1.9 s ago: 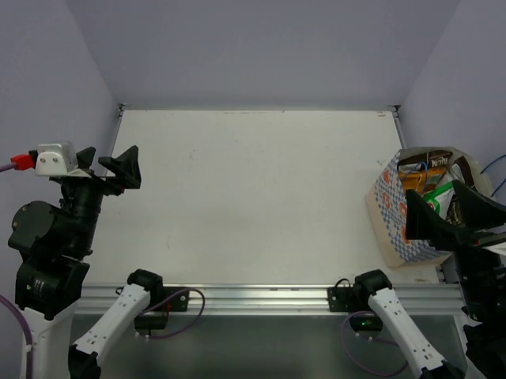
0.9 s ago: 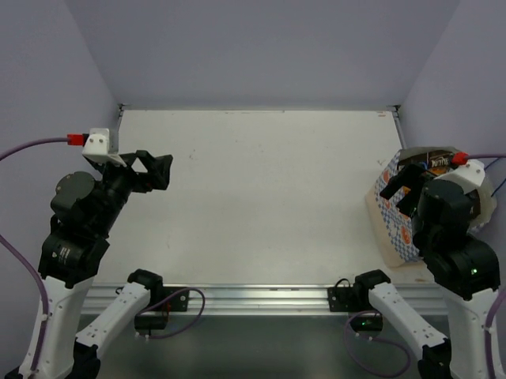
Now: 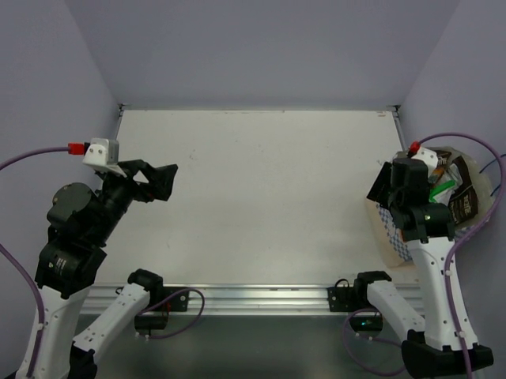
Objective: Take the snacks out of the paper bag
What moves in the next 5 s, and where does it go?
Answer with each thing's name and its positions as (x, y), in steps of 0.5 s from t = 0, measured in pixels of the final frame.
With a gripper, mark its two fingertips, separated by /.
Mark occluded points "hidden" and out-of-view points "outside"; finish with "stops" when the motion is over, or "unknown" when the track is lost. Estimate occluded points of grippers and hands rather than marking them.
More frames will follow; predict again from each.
blue checkered paper bag: (427, 204) (422, 201) (385, 199) (321, 182) (289, 174) stops
green and white Chuba chip bag: (436, 205) (428, 202) (380, 193) (314, 180) (279, 176) (276, 178) (275, 178) (275, 178) (276, 178) (277, 177) (287, 138)
orange chip bag: (420, 189) (417, 186) hidden hidden hidden (276, 162) (276, 162) (276, 162) (276, 162) hidden hidden
brown Kettle chip bag: (423, 174) (424, 171) (398, 171) (330, 155) (294, 148) (287, 150) (285, 151) (285, 151) hidden hidden hidden
second brown Kettle chip bag: (459, 195) (451, 195) (418, 194) (350, 177) (314, 166) (311, 165) stops
robot's left gripper: (144, 160)/(176, 164) (143, 160)/(176, 164) (142, 161)/(175, 164) (140, 162)/(173, 164) (148, 166)/(180, 168) (170, 151)/(199, 157) (277, 115)/(304, 133) (281, 142)/(302, 165) (276, 156)/(292, 178) (286, 170)/(287, 172) (279, 129)/(280, 130)
robot's right gripper: (378, 190)/(401, 199) (381, 191)/(383, 191) (337, 168)/(338, 168) (268, 149)/(269, 149) (237, 157)/(252, 151) (261, 140)/(294, 132) (343, 160)/(376, 161) (367, 190)/(394, 196) (350, 187)/(379, 193) (345, 187)/(375, 193) (339, 186)/(370, 191)

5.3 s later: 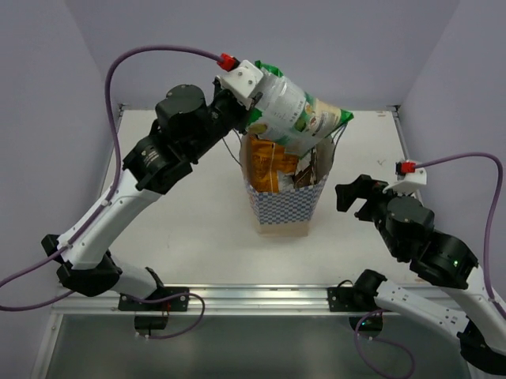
green and white Chuba chip bag: (294, 112) (235, 70) (198, 64) (169, 110) (177, 129) stops
robot's left gripper: (260, 91)/(261, 92) (238, 69)/(238, 69) (171, 23)/(171, 23) (162, 99)/(162, 98) (143, 151)/(150, 142) (134, 110)/(159, 101) (250, 82)/(276, 104) (280, 123)/(298, 148) (278, 128)/(294, 152) (276, 134)/(292, 156) (290, 142)/(305, 166)
robot's right gripper: (338, 185)/(369, 190) (336, 184)/(367, 188) (331, 186)/(362, 189) (325, 191)/(356, 192) (316, 190)/(347, 190) (320, 189)/(352, 189) (328, 187)/(358, 190) (331, 178)/(362, 182) (369, 113)/(404, 127) (356, 127)/(388, 139) (357, 130)/(390, 142)

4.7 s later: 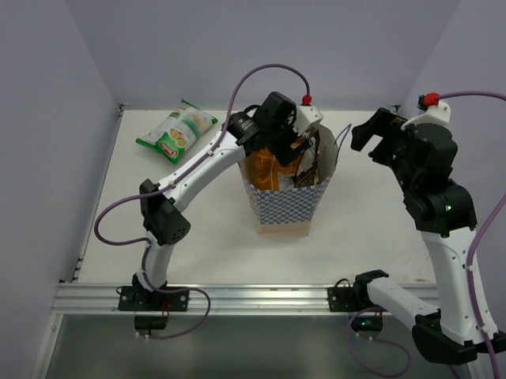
orange chip bag: (277, 165) (277, 165) (277, 165) (277, 165) (277, 165) (277, 165) (277, 165) (276, 167) (277, 164) (276, 146) (280, 111)
robot's left gripper: (277, 136)/(293, 159) (289, 140)/(303, 165) (286, 138)/(300, 163) (284, 140)/(298, 163) (280, 134)/(295, 158) (276, 131)/(291, 154) (277, 133)/(292, 156) (280, 143)/(288, 156) (285, 143)/(285, 143) (280, 112)/(280, 112) (273, 69)/(273, 69)
robot's right gripper: (356, 128)/(388, 140) (357, 131)/(390, 142) (356, 134)/(388, 144) (354, 138)/(386, 148) (353, 139)/(385, 149) (351, 140)/(383, 148) (348, 139)/(380, 148) (348, 139)/(380, 148) (347, 148)/(378, 156) (347, 156)/(378, 163) (345, 163)/(376, 169)

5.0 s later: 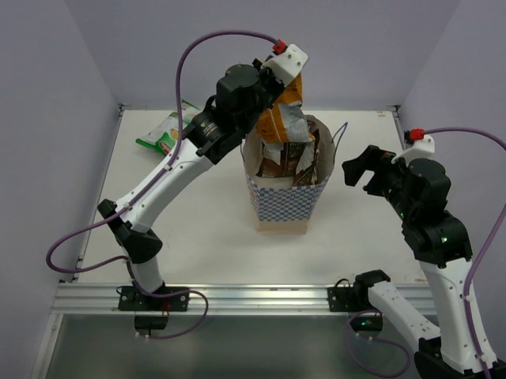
orange chip bag: (281, 108) (230, 53) (183, 97) (222, 128) (219, 147) stops
robot's left gripper: (273, 69)/(273, 69) (218, 12)/(218, 12) (180, 66)/(180, 66) (222, 112)/(222, 112) (190, 127)/(213, 122) (233, 49)/(260, 67) (284, 93)/(303, 116) (282, 111)/(300, 133) (280, 117)/(298, 137) (277, 116)/(296, 136) (279, 125)/(296, 144)
robot's right gripper: (345, 163)/(376, 169) (344, 168)/(375, 173) (341, 172)/(371, 176) (340, 174)/(370, 178) (340, 175)/(370, 178) (335, 175)/(364, 179) (335, 174)/(363, 179) (331, 176)/(359, 181) (329, 176)/(356, 181) stops

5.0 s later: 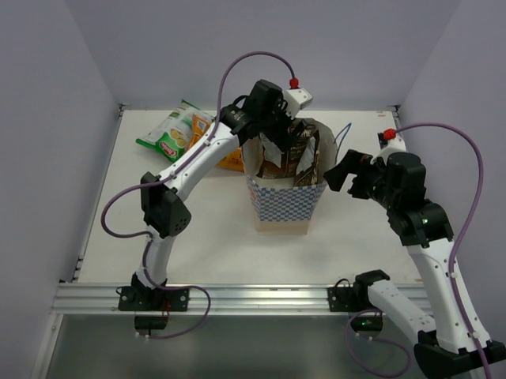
brown Kettle chip bag: (285, 149) (285, 148) (288, 137) (296, 104) (296, 75) (240, 50) (210, 124) (187, 193) (176, 197) (161, 187) (160, 187)
robot's left gripper: (279, 126)/(296, 144) (288, 135)/(288, 135) (289, 118)/(289, 119) (286, 80)/(286, 80) (279, 53)/(279, 53) (210, 20)/(210, 20) (172, 102)/(172, 102) (172, 188)/(172, 188) (140, 191)/(141, 191) (119, 160)/(142, 151) (191, 94)/(223, 91)
robot's right gripper: (326, 174)/(354, 179) (327, 176)/(354, 181) (327, 180)/(355, 184) (328, 182)/(355, 186) (329, 186)/(356, 190) (331, 188)/(358, 192) (329, 188)/(357, 191) (325, 190)/(352, 192) (327, 190)/(355, 192) (329, 190)/(357, 192) (334, 182)/(362, 185)

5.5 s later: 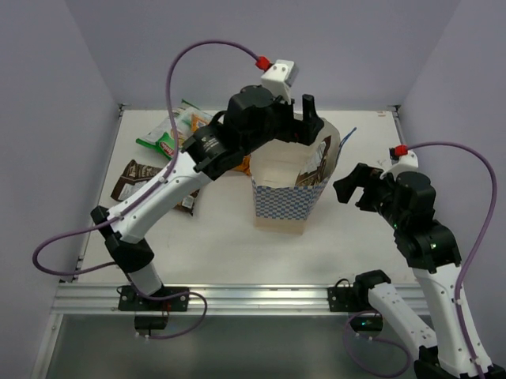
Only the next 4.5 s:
blue checkered paper bag: (291, 169) (291, 169) (291, 169) (291, 169) (291, 169) (292, 168) (297, 168) (297, 168) (299, 168) (303, 169)
second brown Kettle chip bag: (314, 165) (314, 165) (314, 165) (314, 165) (314, 165) (312, 163) (305, 144) (272, 80) (212, 78) (229, 155)
robot's left gripper: (292, 115)/(322, 123) (312, 146)/(339, 157) (312, 152)/(336, 162) (302, 153)/(324, 161) (315, 154)/(333, 161) (319, 157)/(319, 158) (316, 126)/(316, 126) (279, 53)/(279, 53) (179, 54)/(179, 54) (226, 148)/(226, 148)

